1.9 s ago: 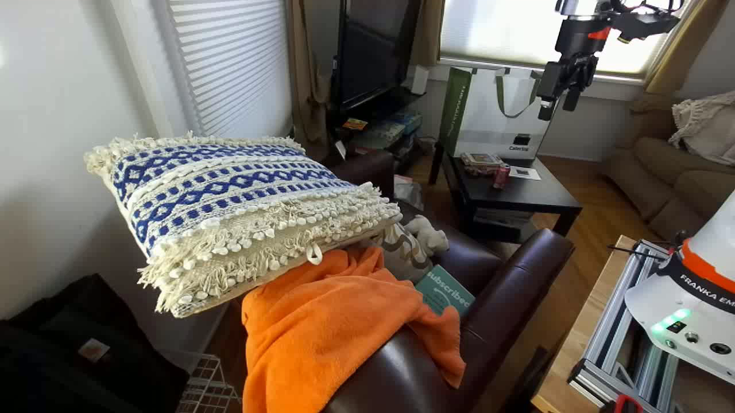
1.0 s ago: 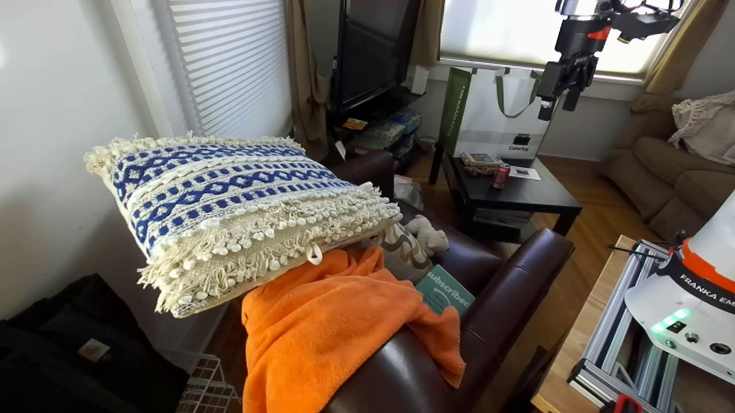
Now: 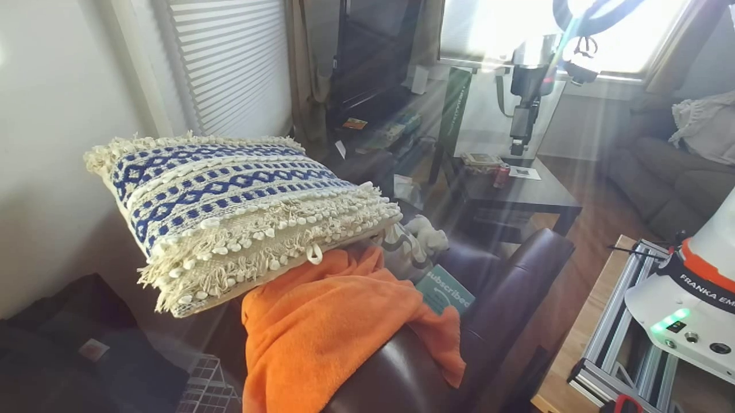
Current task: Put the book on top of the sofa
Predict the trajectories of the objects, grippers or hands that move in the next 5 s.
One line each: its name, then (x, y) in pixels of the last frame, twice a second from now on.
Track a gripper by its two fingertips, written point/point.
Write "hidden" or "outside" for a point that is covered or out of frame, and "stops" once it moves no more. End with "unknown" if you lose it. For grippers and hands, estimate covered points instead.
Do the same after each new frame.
gripper: (524, 141)/(517, 155) (525, 138)/(517, 151) (526, 153)/(531, 162) (524, 179)/(529, 183) (512, 169)/(518, 171) (489, 193)/(495, 190) (481, 217)/(483, 213) (478, 219)/(480, 215) (466, 249)/(467, 246) (448, 269)/(450, 271) (437, 276)/(438, 280)

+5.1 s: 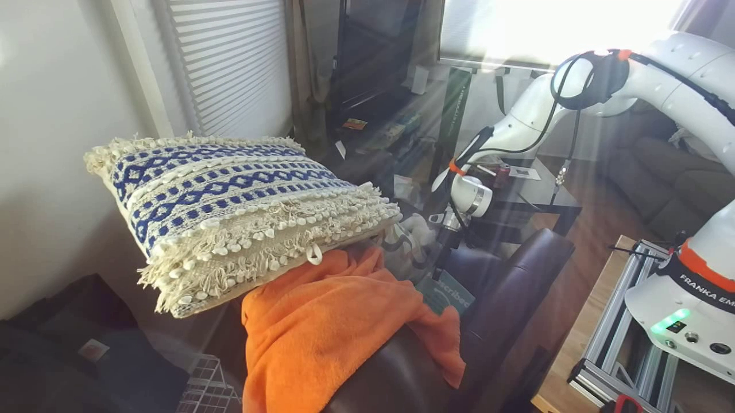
green book: (433, 303) (433, 303) (433, 303) (434, 303) (435, 304) (447, 289) (460, 272) (469, 252) (490, 216) (479, 221) (462, 227)
gripper: (434, 277)/(436, 280) (437, 285)/(443, 282) (443, 284)/(444, 279) (442, 286)/(444, 286) (441, 284)/(444, 287) (453, 264)/(458, 267) (474, 241)/(479, 243) (485, 223)/(491, 224) (510, 188)/(517, 185) (496, 196)/(502, 193) (476, 194)/(483, 190)

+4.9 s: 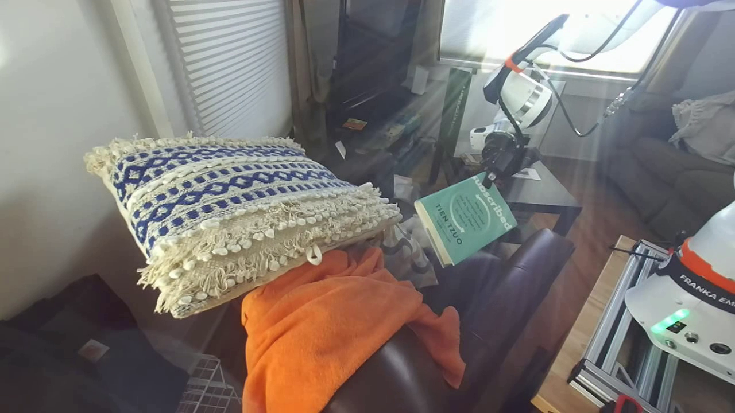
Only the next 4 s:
green book: (465, 219) (454, 248) (441, 258) (415, 269) (381, 280) (348, 292) (319, 314) (316, 322) (316, 324)
gripper: (481, 192)/(487, 188) (466, 212)/(472, 207) (458, 218)/(465, 213) (421, 225)/(428, 220) (399, 231)/(406, 224) (373, 232)/(378, 224) (350, 255)/(354, 247) (342, 263)/(348, 249) (376, 259)/(387, 246)

